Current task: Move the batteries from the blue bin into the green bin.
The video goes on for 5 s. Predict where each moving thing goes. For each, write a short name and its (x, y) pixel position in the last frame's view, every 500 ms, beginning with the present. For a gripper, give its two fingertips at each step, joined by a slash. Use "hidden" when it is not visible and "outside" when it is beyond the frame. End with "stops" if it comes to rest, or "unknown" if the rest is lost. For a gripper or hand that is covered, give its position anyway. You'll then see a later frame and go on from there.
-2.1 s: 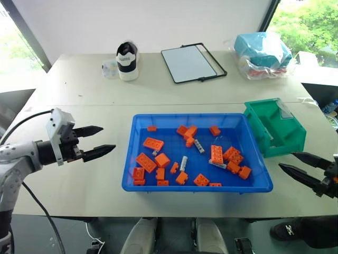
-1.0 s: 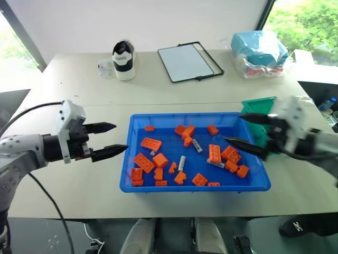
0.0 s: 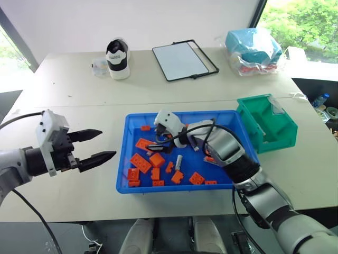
gray battery: (150, 152) (150, 152) (151, 151) (153, 144) (201, 123) (249, 117) hidden hidden (264, 129) (264, 129) hidden
gray battery: (178, 162) (178, 162) (178, 162) (178, 162) (179, 162) (179, 162) (178, 162) (178, 162) (178, 162) (178, 162) (185, 150)
square orange brick: (157, 160) (157, 161) (158, 162) (163, 164) stops
small orange brick: (177, 177) (177, 177) (177, 177) (177, 177) (178, 177) (178, 177) (177, 177) (177, 177) (178, 178) (178, 180) (185, 178)
left gripper: (102, 132)/(117, 152) (103, 130)/(117, 149) (104, 128)/(118, 147) (103, 127)/(117, 146) (109, 126)/(123, 146) (118, 125)/(130, 144) (123, 125)/(134, 145) (125, 126)/(137, 147) (122, 128)/(134, 149) (118, 123)/(130, 143) (118, 122)/(130, 142)
right gripper: (156, 132)/(146, 147) (153, 136)/(144, 150) (152, 139)/(143, 153) (154, 137)/(145, 149) (203, 116)/(192, 127) (252, 108)/(240, 115) (236, 122)/(227, 135) (189, 139)/(185, 164) (184, 143)/(180, 167) (177, 149)/(175, 171) (185, 139)/(181, 158)

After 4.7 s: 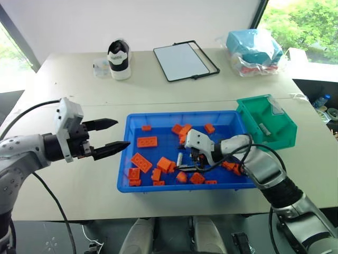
gray battery: (180, 160) (188, 143) (252, 121) hidden (268, 128) hidden hidden hidden (267, 127) stops
gray battery: hidden (194, 144) (194, 144) (193, 144) (193, 144) (227, 121) (247, 107) hidden (267, 131) stops
gray battery: hidden (213, 161) (213, 161) (212, 161) (212, 161) (213, 161) (213, 161) (212, 161) (211, 161) (209, 164) (206, 167)
small orange brick: (183, 140) (183, 140) (183, 140) (182, 140) (183, 140) (178, 139) (174, 139) stops
long orange brick: hidden (212, 151) (212, 150) (211, 150) (211, 150) (212, 150) (211, 150) (210, 150) (207, 150) (192, 150) (177, 150)
left gripper: (118, 122)/(130, 142) (118, 122)/(130, 142) (124, 121)/(136, 142) (130, 122)/(140, 144) (133, 123)/(143, 145) (133, 120)/(143, 142) (135, 118)/(145, 140) (137, 118)/(147, 140) (136, 119)/(146, 140) (135, 116)/(146, 138) (135, 114)/(146, 135)
right gripper: (178, 148)/(176, 168) (189, 134)/(184, 151) (256, 115)/(245, 123) (239, 104)/(222, 119) (201, 136)/(186, 147) (228, 116)/(224, 127) (246, 104)/(241, 113) (237, 114)/(220, 123) (214, 130)/(198, 143) (200, 137)/(185, 148) (185, 143)/(172, 153)

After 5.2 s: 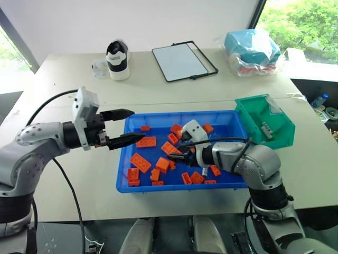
gray battery: (205, 168) (205, 168) (205, 168) (195, 164) (186, 159) (183, 158) (179, 156) (177, 156) (176, 156) (181, 154) (189, 149)
square orange brick: (163, 165) (162, 165) (162, 165) (163, 165) (163, 165) (163, 165) (162, 165) (162, 165) (161, 166) (159, 166) (156, 166)
small orange brick: (172, 164) (172, 165) (172, 165) (173, 165) (174, 165) (173, 165) (172, 166) (172, 166) (171, 166) (168, 163) (163, 159)
long orange brick: (171, 150) (171, 151) (171, 151) (171, 152) (171, 152) (168, 151) (165, 151) stops
small orange brick: (215, 170) (215, 169) (214, 168) (213, 166) (213, 165) (213, 165) (212, 165) (212, 165) (210, 164) (211, 164) (213, 165)
left gripper: (135, 113)/(146, 134) (137, 115)/(147, 138) (141, 119)/(150, 144) (143, 120)/(151, 145) (144, 120)/(152, 145) (142, 121)/(151, 146) (140, 122)/(149, 146) (140, 120)/(149, 145) (139, 118)/(149, 143) stops
right gripper: (179, 146)/(167, 156) (189, 147)/(185, 166) (197, 152)/(206, 175) (196, 144)/(200, 161) (200, 127)/(199, 138) (190, 136)/(192, 147) (180, 146)/(186, 156) (175, 146)/(183, 159) (169, 143)/(181, 159) (175, 143)/(183, 157) (189, 146)/(188, 152)

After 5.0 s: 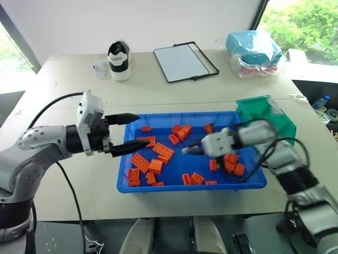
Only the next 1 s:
gray battery: (189, 149) (263, 107) hidden
left gripper: (140, 117)/(150, 141) (148, 119)/(156, 143) (146, 119)/(152, 142)
right gripper: (189, 146)/(188, 152) (269, 102)/(260, 108) (279, 105)/(267, 118)

